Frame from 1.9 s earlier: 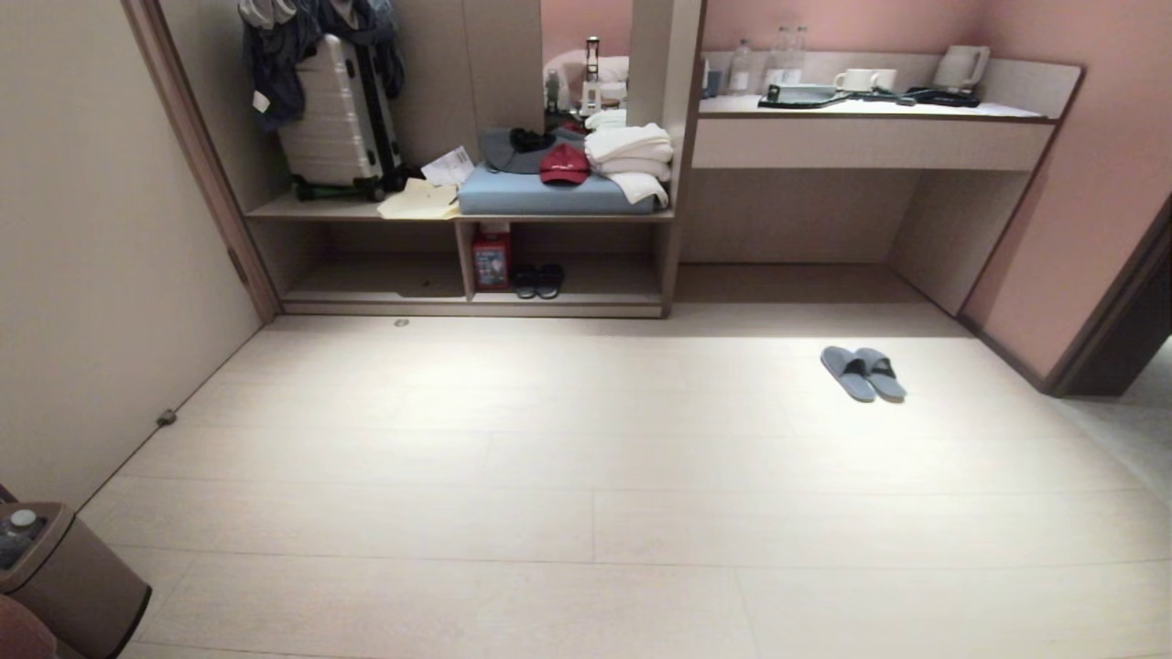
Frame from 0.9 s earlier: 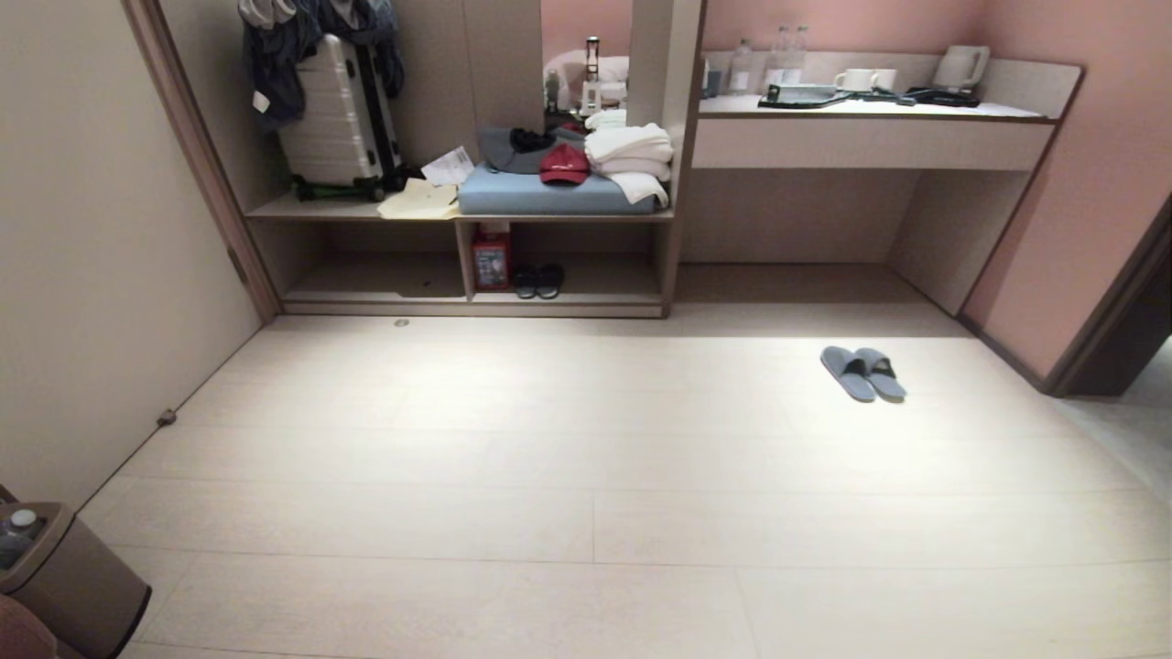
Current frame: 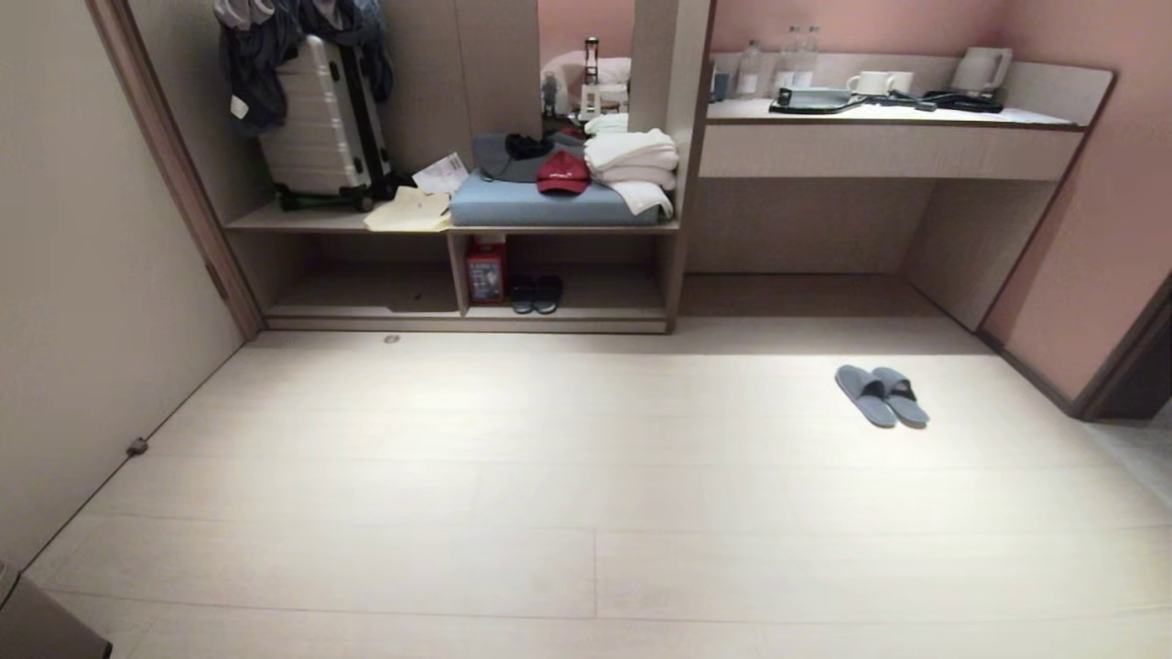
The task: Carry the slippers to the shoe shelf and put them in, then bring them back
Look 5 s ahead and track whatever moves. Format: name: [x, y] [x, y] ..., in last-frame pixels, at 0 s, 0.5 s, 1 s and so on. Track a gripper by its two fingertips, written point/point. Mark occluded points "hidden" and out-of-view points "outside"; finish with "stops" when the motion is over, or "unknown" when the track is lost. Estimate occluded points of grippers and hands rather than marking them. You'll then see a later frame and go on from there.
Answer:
grey slipper: [864, 395] [881, 416] [903, 441] [925, 469] [949, 500] [966, 522] [967, 532] [945, 536] [908, 540] [869, 544] [830, 546]
grey slipper: [899, 397] [918, 418] [941, 443] [965, 471] [991, 500] [1010, 520] [1012, 531] [991, 538] [954, 542] [917, 546] [879, 549]

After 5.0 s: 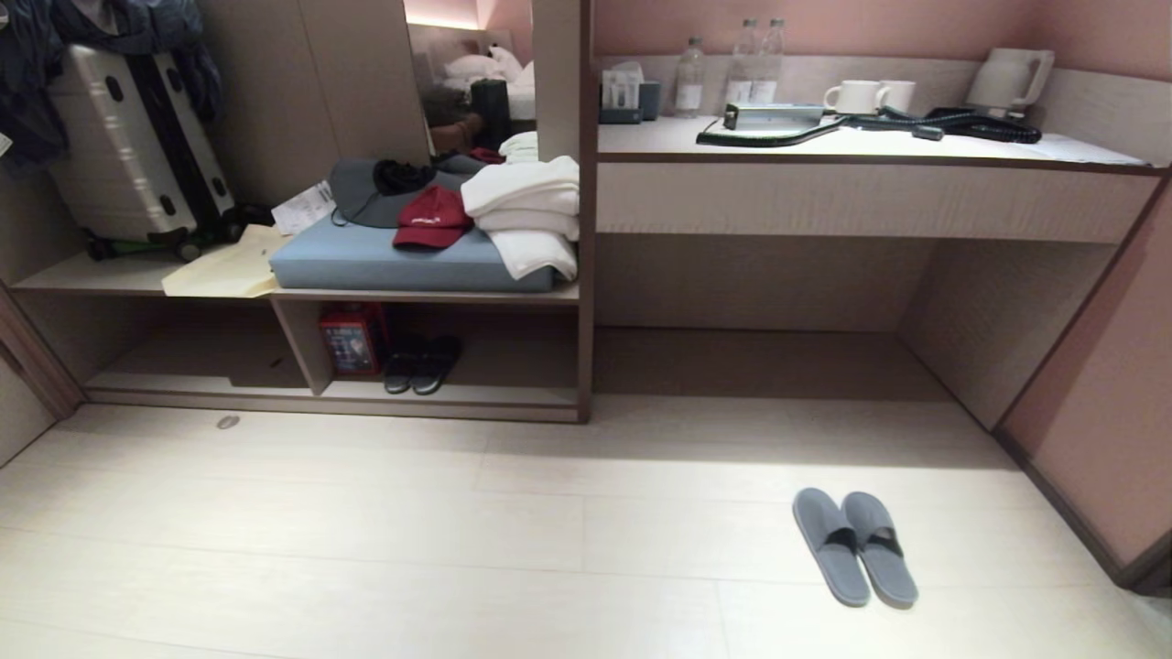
grey slipper: [830, 546] [790, 548] [750, 551] [711, 552] [696, 555] [698, 535] [701, 513] [704, 485] [708, 458] [714, 432] [721, 405]
grey slipper: [879, 549] [840, 551] [799, 553] [761, 555] [745, 558] [748, 540] [751, 518] [756, 491] [762, 464] [770, 437] [780, 410]

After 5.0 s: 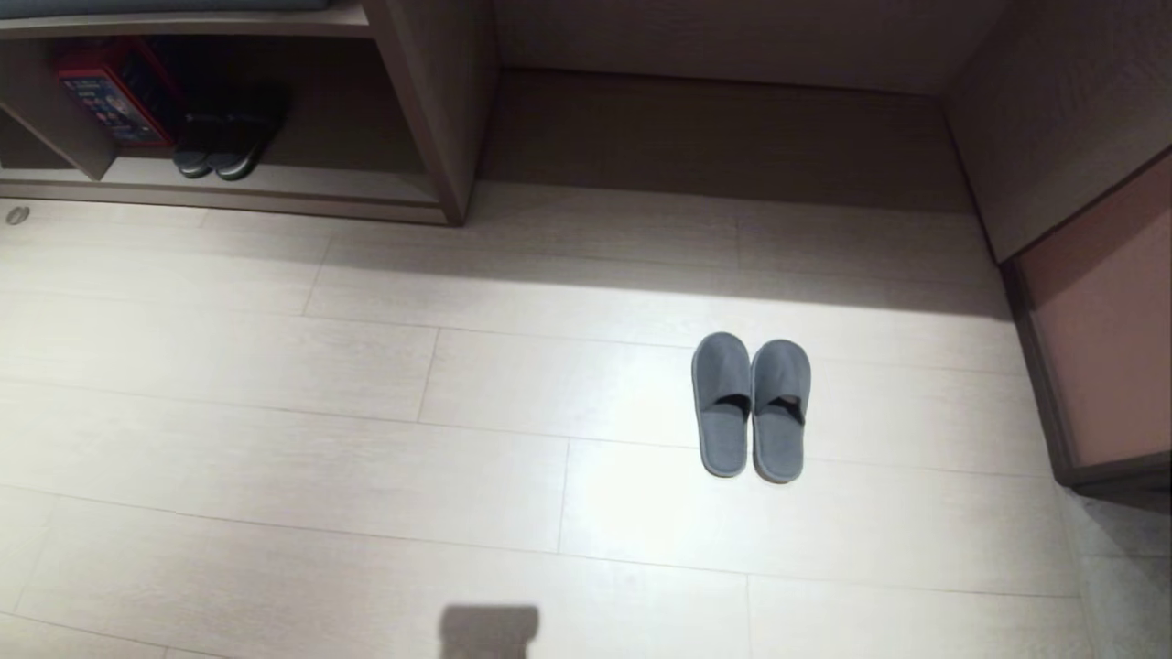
grey slipper: [721, 405] [732, 377] [744, 349] [761, 320] [781, 290] [807, 258] [825, 235] stops
grey slipper: [780, 410] [794, 384] [811, 357] [833, 329] [860, 299] [893, 270] [918, 250] stops
robot's right gripper: outside outside outside outside outside outside outside [1103, 512]/[1106, 511] [893, 372]/[938, 364] [847, 313]/[919, 300] [833, 257]/[917, 245]

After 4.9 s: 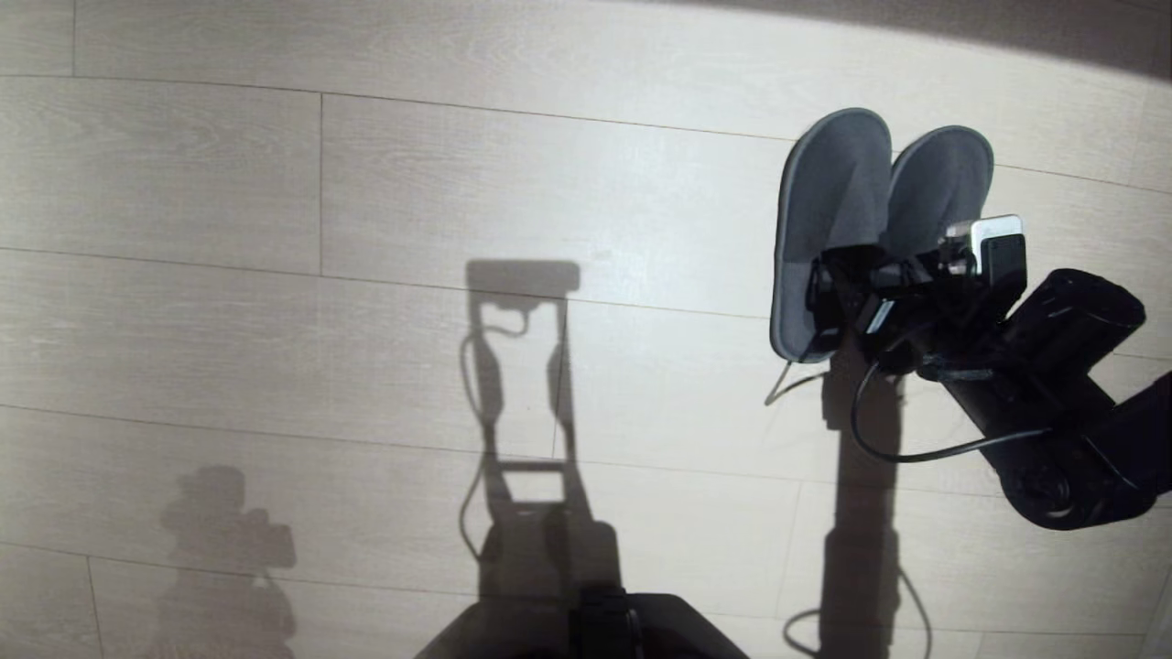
grey slipper: [828, 232] [828, 232] [833, 196] [862, 183] [895, 174] [928, 165] hidden hidden hidden hidden [1091, 626]
grey slipper: [921, 247] [921, 247] [928, 226] [965, 207] [1007, 188] [1048, 170] hidden hidden hidden hidden [1155, 573]
robot's right gripper: [835, 260]/[918, 248] [826, 234]/[914, 223] [828, 194]/[917, 186] [850, 182]/[889, 179] [876, 184]/[880, 183] [956, 142]/[960, 142] [1150, 116]/[1155, 115] outside outside outside outside

